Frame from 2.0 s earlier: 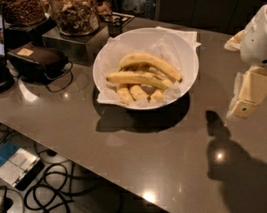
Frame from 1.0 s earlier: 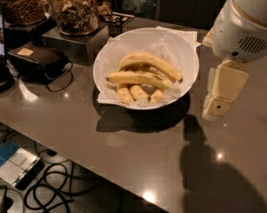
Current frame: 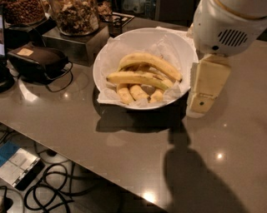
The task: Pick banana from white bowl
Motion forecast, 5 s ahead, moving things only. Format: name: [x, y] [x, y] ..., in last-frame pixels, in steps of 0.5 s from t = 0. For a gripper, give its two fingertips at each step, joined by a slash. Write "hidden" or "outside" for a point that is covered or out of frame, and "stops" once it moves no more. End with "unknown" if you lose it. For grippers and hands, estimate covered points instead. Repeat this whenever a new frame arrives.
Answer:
robot gripper: [194, 115]/[191, 38] [165, 104]/[169, 36] [155, 99]/[161, 35] [149, 94]/[156, 37] [143, 89]/[151, 41] [139, 87]/[147, 45] [137, 85]/[144, 48] [137, 85]/[145, 50] [138, 84]/[145, 52] [137, 87]/[144, 56] [137, 90]/[144, 59]

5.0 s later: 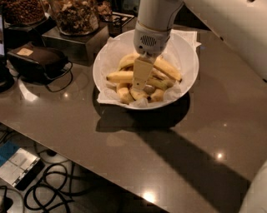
robot gripper: [137, 90]/[144, 59] [141, 87]/[148, 55] [143, 83]/[150, 50] [145, 78]/[152, 45] [144, 77]/[150, 45] [142, 78]/[147, 49] [142, 80]/[147, 52] [141, 83]/[146, 55] [141, 88]/[146, 61] stops

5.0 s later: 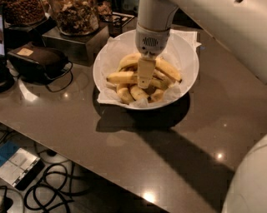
yellow banana with green stem: [140, 79] [140, 79] [140, 79] [139, 79] [139, 79] [139, 79] [138, 79] [130, 79] [126, 81] [120, 84] [108, 85]
robot gripper: [143, 88]/[148, 62] [144, 91]/[148, 65] [144, 92]/[149, 66] [145, 87]/[148, 71] [146, 85]/[148, 74] [145, 84]/[147, 73] [143, 82]/[144, 71] [135, 81]/[136, 69] [129, 83]/[131, 71] [122, 86]/[124, 73] [110, 89]/[112, 74]

